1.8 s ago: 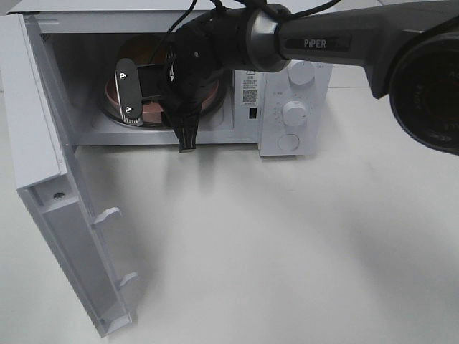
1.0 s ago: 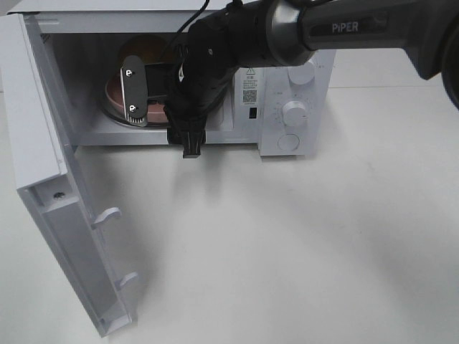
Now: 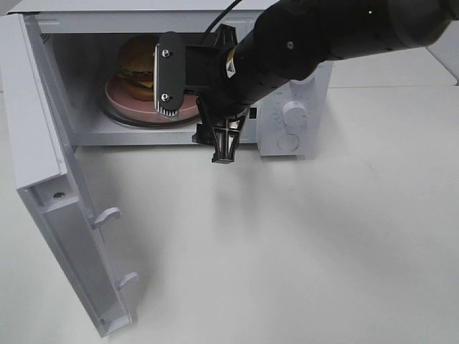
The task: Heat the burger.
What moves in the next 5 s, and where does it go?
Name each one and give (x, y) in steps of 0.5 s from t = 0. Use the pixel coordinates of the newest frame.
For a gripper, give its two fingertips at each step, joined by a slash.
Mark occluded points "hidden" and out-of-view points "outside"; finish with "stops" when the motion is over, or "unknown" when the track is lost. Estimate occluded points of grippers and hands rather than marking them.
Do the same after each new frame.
right gripper: (196, 138)/(199, 92) (224, 163)/(229, 118) (252, 181)/(268, 158) (319, 212)/(334, 184) (384, 229)/(409, 198) (448, 267)/(453, 236) outside outside outside outside outside

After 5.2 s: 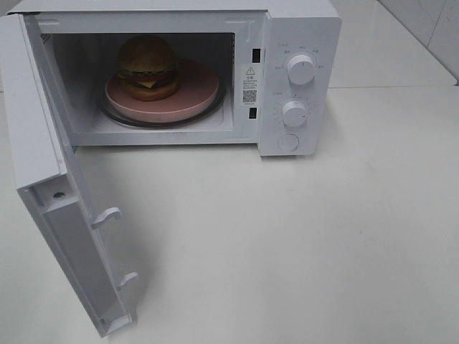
white microwave door: (57, 162) (57, 162) (57, 162) (57, 162) (57, 162) (57, 162) (57, 162) (57, 162) (57, 162) (62, 161) (91, 147)

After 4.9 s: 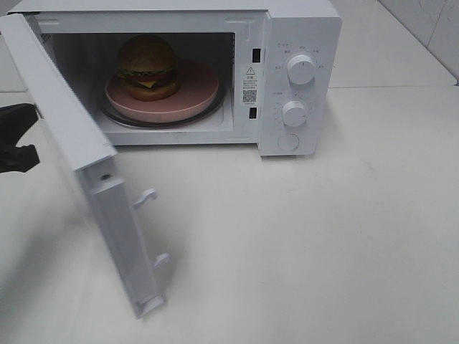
white microwave door: (80, 155) (135, 115) (144, 90) (144, 92) (144, 90) stops
left gripper: (28, 108)/(34, 111) (60, 87)/(67, 89) (103, 88)/(110, 90) (140, 75)/(147, 77) (164, 67)/(171, 69) (194, 69)/(202, 71) (201, 85)/(209, 87) (208, 152)/(216, 154) (198, 205)/(206, 206) (121, 199)/(130, 195) (75, 196)/(84, 189)

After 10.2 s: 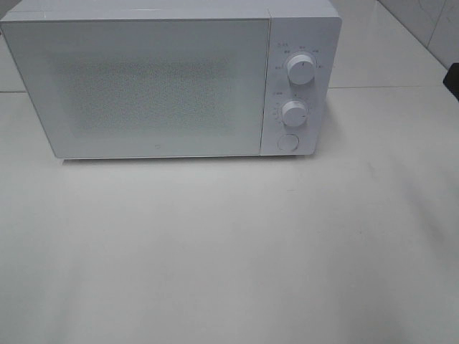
right gripper: (445, 81)/(454, 66) (405, 104)/(413, 92) (369, 129)/(376, 120) (351, 148)/(365, 150) (318, 143)/(353, 150) (298, 133)/(339, 138) (288, 123)/(330, 126) (278, 112)/(320, 114) (271, 104)/(313, 106) (276, 106)/(310, 108) (280, 108)/(307, 110)

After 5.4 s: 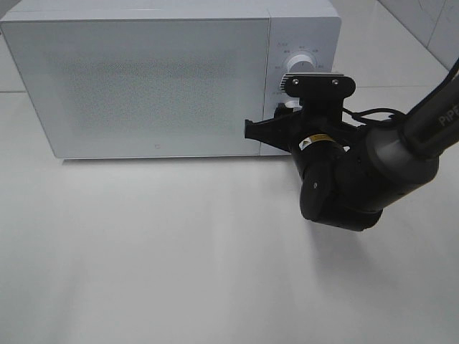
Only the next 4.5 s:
right gripper: (283, 110)/(305, 111) (286, 107)/(300, 117) (290, 104)/(295, 122) (293, 102)/(291, 125) (295, 102)/(289, 125) (295, 102)/(290, 125) (289, 93)/(288, 136) (303, 95)/(302, 143) (295, 120)/(310, 144) (283, 143)/(308, 131)

